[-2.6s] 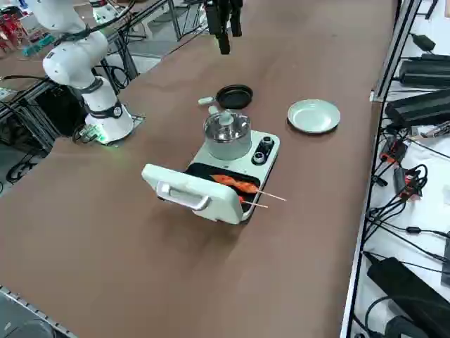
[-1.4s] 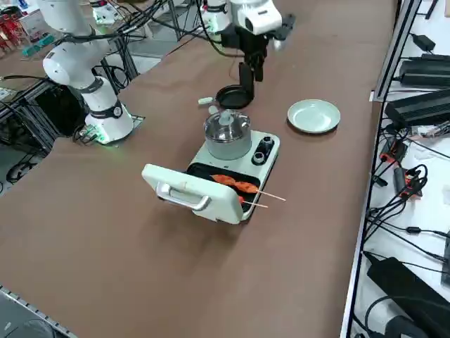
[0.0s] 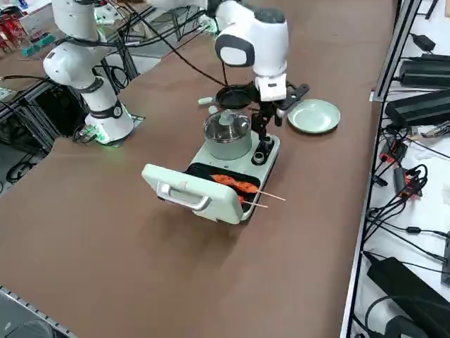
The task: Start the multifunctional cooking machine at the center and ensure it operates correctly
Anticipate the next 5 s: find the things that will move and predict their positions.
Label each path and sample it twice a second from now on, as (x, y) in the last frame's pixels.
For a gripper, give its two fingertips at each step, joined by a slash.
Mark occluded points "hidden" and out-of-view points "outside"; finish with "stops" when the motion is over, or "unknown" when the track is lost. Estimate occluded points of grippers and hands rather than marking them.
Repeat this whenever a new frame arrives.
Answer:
gripper: (262, 140)/(279, 125) (260, 146)/(276, 134) (260, 146)/(275, 135) (259, 147)/(274, 137) (259, 147)/(273, 138) (261, 146)/(271, 139) stops

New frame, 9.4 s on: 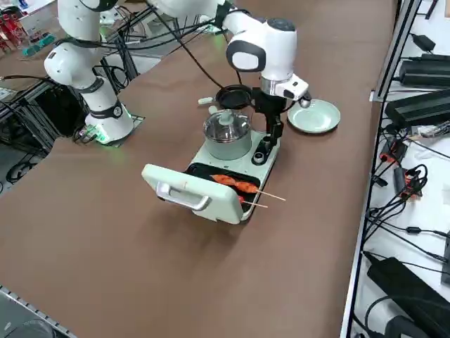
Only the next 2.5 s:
gripper: (273, 145)/(269, 135) (280, 134)/(276, 117) (269, 95)/(273, 79) (252, 58)/(259, 43) (228, 42)/(240, 26) (218, 40)/(231, 24)

